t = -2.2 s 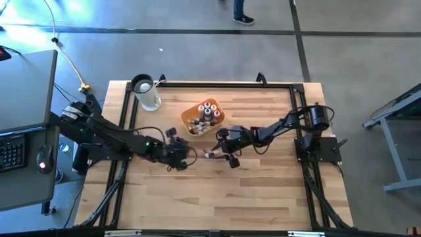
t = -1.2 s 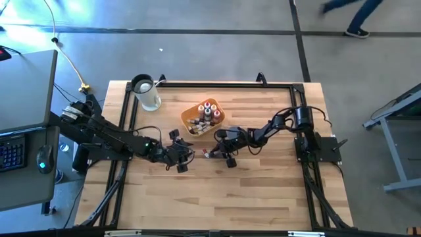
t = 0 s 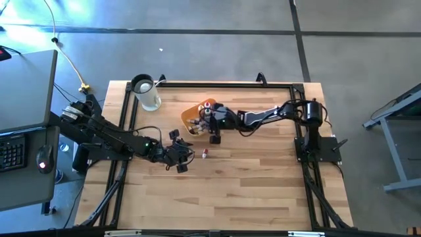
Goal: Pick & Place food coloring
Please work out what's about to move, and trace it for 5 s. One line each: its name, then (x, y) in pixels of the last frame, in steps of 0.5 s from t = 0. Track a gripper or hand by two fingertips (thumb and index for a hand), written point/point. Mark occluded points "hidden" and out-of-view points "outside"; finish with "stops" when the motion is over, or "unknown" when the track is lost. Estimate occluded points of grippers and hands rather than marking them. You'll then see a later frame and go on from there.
small red food coloring bottle: (205, 153) (205, 153) (204, 154) (204, 154) (204, 154) (204, 151) (203, 131) (201, 122) stops
robot's left gripper: (193, 145)/(195, 152) (191, 148)/(192, 155) (191, 148)/(192, 155) (191, 148)/(192, 155) (191, 148)/(192, 155) (191, 148)/(192, 155) (191, 149)/(192, 155) (191, 149)/(192, 156) (189, 142)/(191, 149) (162, 118)/(165, 125) (161, 129)/(162, 136)
robot's right gripper: (202, 127)/(203, 121) (202, 147)/(201, 140) (206, 158)/(202, 151) (205, 157)/(202, 151) (205, 157)/(203, 151) (205, 159)/(203, 156) (202, 140)/(201, 137) (203, 122)/(203, 118) (209, 123)/(209, 116) (264, 123)/(266, 115) (272, 128)/(273, 121)

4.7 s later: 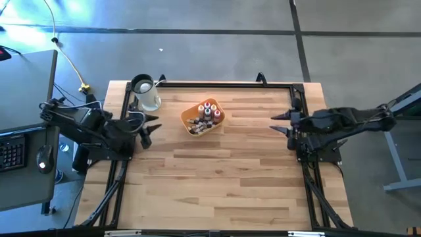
robot's left gripper: (159, 117)/(162, 124) (158, 127)/(158, 133) (165, 136)/(164, 143) stops
robot's right gripper: (269, 126)/(270, 119) (276, 129)/(276, 122) (275, 133)/(275, 126) (275, 138)/(274, 131) (268, 140)/(267, 133) (266, 143)/(265, 136) stops

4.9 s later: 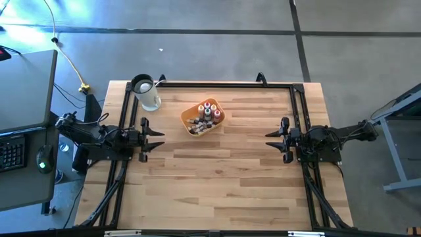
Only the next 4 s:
hand on the left: outside outside outside outside outside outside outside (7, 180)/(16, 175) (31, 157)/(43, 155)

